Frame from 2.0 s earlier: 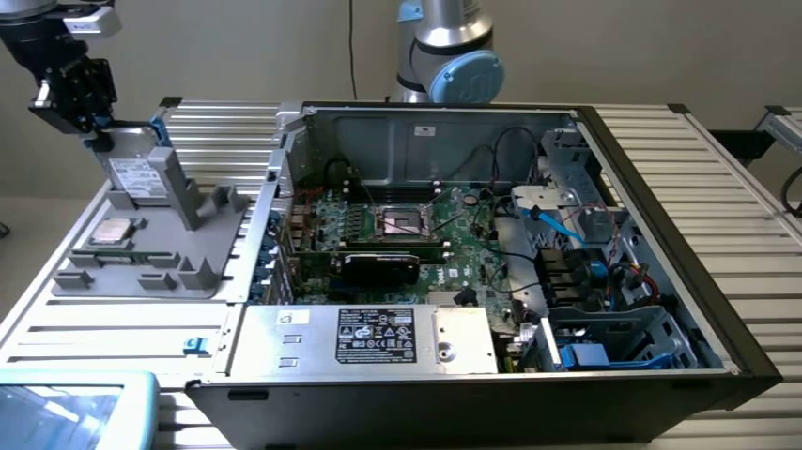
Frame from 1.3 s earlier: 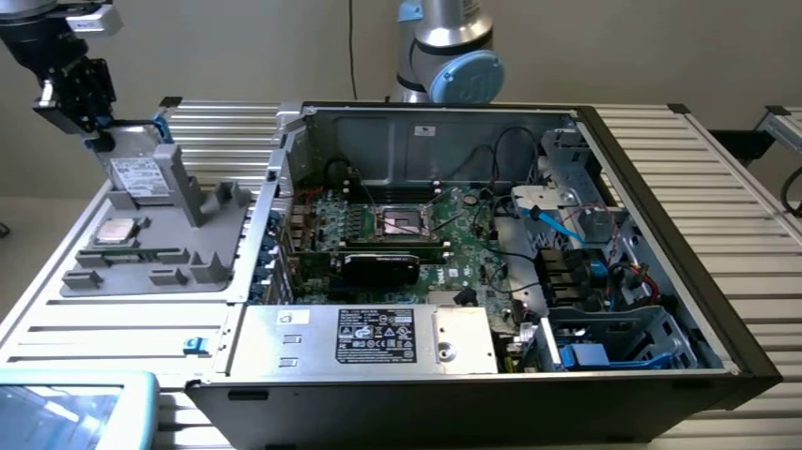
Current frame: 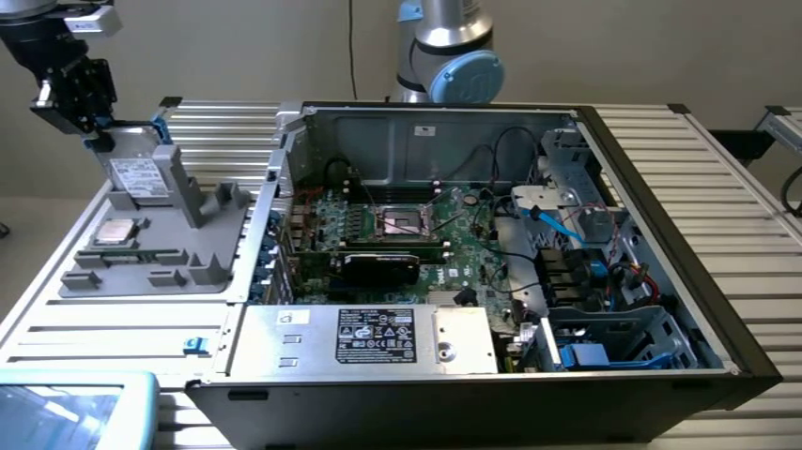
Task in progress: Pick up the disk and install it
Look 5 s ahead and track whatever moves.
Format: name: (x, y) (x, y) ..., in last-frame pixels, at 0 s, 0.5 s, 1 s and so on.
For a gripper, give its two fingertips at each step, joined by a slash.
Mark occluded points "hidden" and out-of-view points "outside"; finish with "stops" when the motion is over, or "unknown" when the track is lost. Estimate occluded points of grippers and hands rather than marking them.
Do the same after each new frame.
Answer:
hard disk in blue caddy: (138, 164) (138, 163) (136, 158) (132, 151) (128, 141) (125, 131) (122, 120) (117, 108) (114, 101) (116, 97) (122, 95)
gripper: (108, 156)/(117, 145) (108, 156)/(117, 145) (106, 152)/(115, 141) (102, 144)/(111, 132) (99, 135)/(108, 124) (94, 125)/(104, 114) (88, 111)/(98, 100) (80, 95)/(91, 85) (76, 86)/(87, 76) (77, 85)/(88, 75) (86, 83)/(96, 72)

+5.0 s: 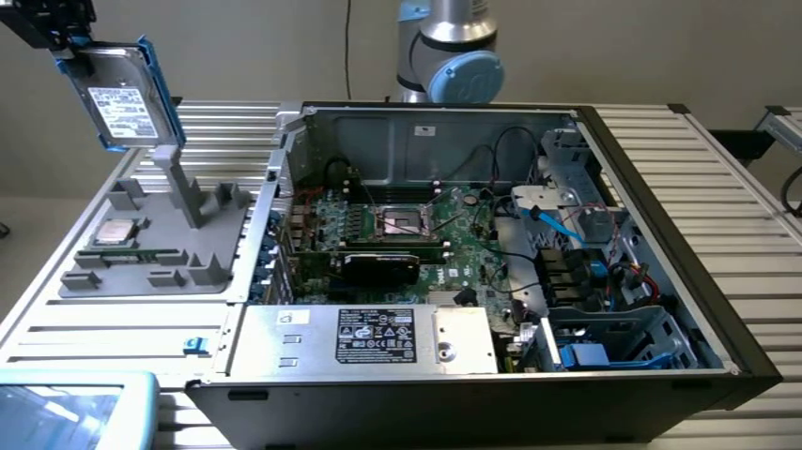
hard disk in blue caddy: (122, 95) (136, 92) (149, 86) (161, 76) (172, 62) (184, 48) (195, 35) (201, 27) (206, 27) stops
gripper: (86, 83)/(96, 72) (101, 79)/(111, 69) (115, 73)/(124, 64) (126, 61)/(135, 51) (137, 45)/(146, 36) (148, 27)/(157, 18) (158, 11)/(167, 3) (163, 4)/outside (166, 2)/outside stops

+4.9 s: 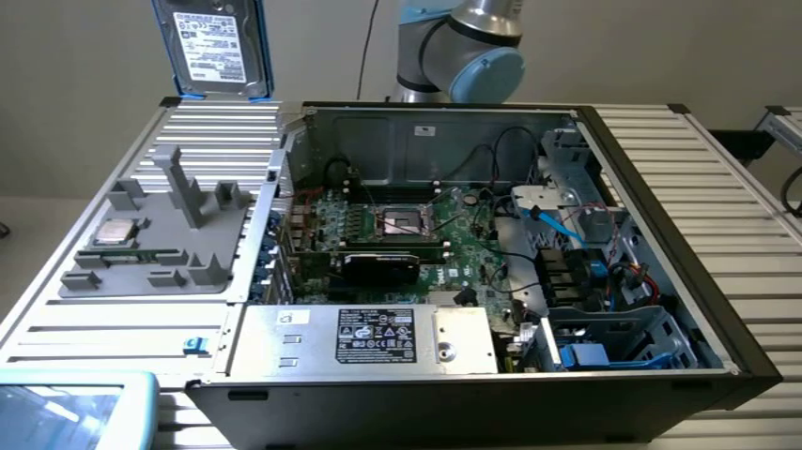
hard disk in blue caddy: (211, 27) (215, 28) (226, 29) (244, 31) (264, 34) (285, 35) (305, 37) (323, 39) (339, 41) (352, 43) (366, 44)
gripper: (171, 2)/outside (173, 2)/outside (187, 3)/outside (207, 5)/outside (229, 7)/outside (251, 8)/outside (272, 9)/outside (291, 10)/(295, 1) (310, 12)/(313, 2) (327, 13)/(329, 3) (341, 14)/(343, 4)

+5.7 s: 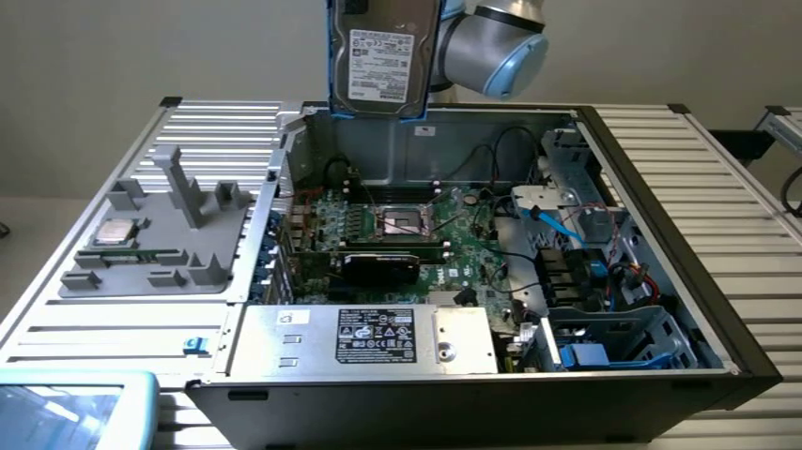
hard disk in blue caddy: (385, 46) (398, 48) (405, 51) (410, 54) (417, 58) (425, 62) (438, 68) (450, 73) (461, 77) (467, 81) (471, 81)
gripper: (355, 16)/(356, 6) (368, 17)/(368, 7) (376, 18)/(376, 8) (380, 21)/(380, 10) (386, 24)/(385, 12) (396, 26)/(395, 15) (410, 31)/(408, 19) (423, 35)/(420, 22) (434, 39)/(430, 25) (440, 41)/(436, 27) (442, 41)/(438, 27)

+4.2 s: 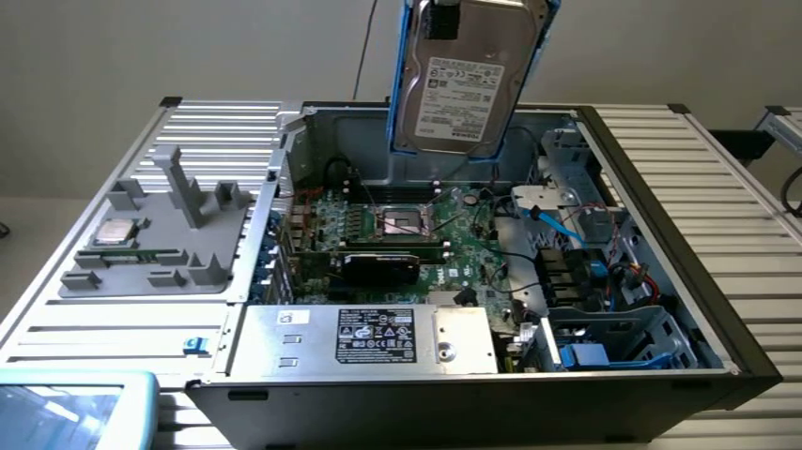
hard disk in blue caddy: (465, 80) (468, 81) (476, 82) (487, 82) (497, 90) (507, 97) (517, 105) (526, 111) (529, 114) (536, 120) (546, 129)
gripper: (438, 40)/(434, 27) (440, 41)/(436, 27) (448, 41)/(444, 27) (458, 44)/(453, 30) (466, 52)/(461, 37) (477, 61)/(471, 45) (487, 69)/(480, 53) (496, 74)/(487, 57) (496, 74)/(487, 57) (503, 82)/(494, 64) (515, 93)/(505, 74)

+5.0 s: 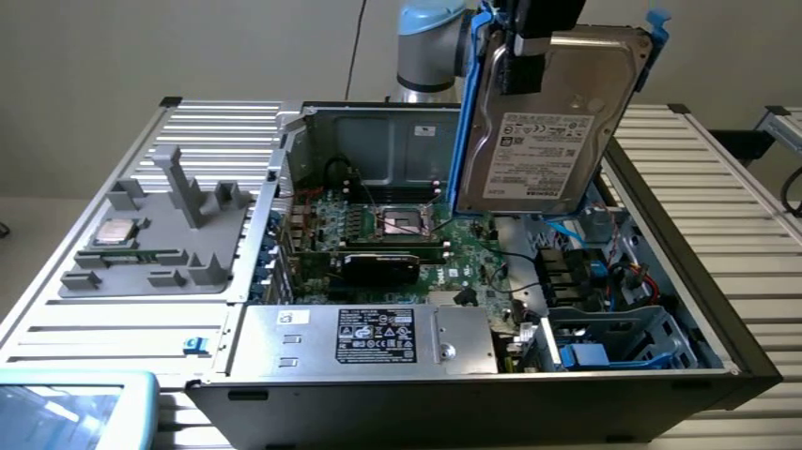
hard disk in blue caddy: (546, 129) (561, 139) (576, 148) (594, 159) (617, 168) (640, 177) (663, 187) (682, 203) (700, 219) (710, 232) (706, 239)
gripper: (515, 93)/(505, 74) (528, 104)/(517, 83) (545, 115)/(531, 93) (565, 126)/(550, 102) (590, 135)/(573, 110) (619, 144)/(599, 117) (648, 154)/(625, 126) (677, 167)/(651, 139) (705, 191)/(677, 161) (707, 206)/(680, 175) (703, 213)/(676, 183)

